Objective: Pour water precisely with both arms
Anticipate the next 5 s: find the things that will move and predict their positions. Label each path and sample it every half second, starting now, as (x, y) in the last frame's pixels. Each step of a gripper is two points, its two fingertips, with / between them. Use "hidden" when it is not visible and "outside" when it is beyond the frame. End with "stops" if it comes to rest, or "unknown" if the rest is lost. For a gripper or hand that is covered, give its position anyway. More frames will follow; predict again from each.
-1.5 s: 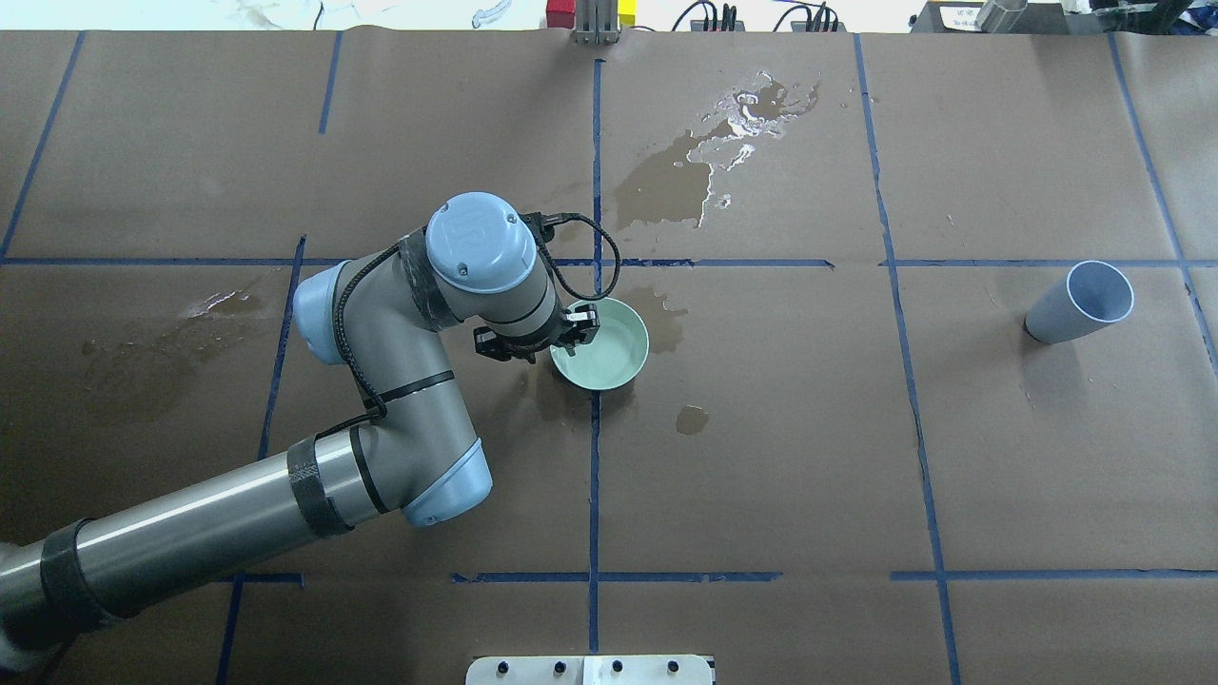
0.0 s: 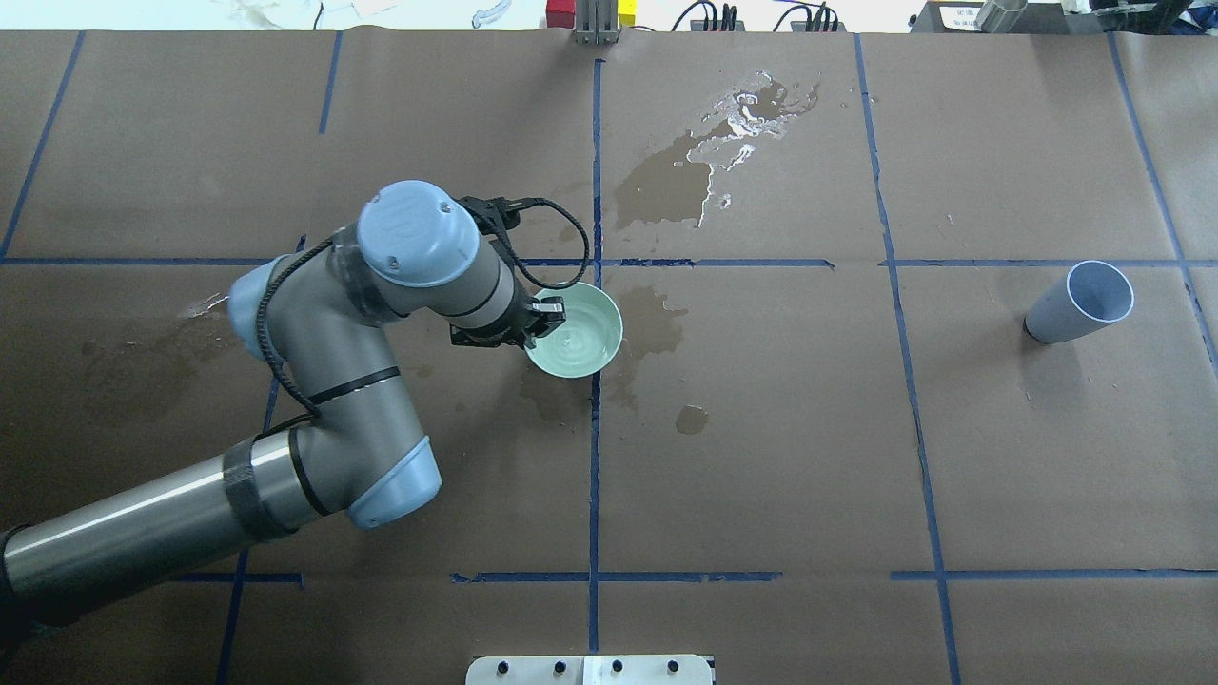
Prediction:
light green bowl: (573, 331) (485, 317) (376, 314) (258, 316) (161, 335) (112, 357) (109, 367) stops
robot's left gripper: (527, 340)/(529, 340) (446, 323)/(448, 323) (336, 326)/(338, 325) (219, 324)/(221, 323) (113, 339)/(115, 339) (75, 361)/(76, 361) (65, 367)/(68, 367) (2, 331)/(36, 327) outside outside outside

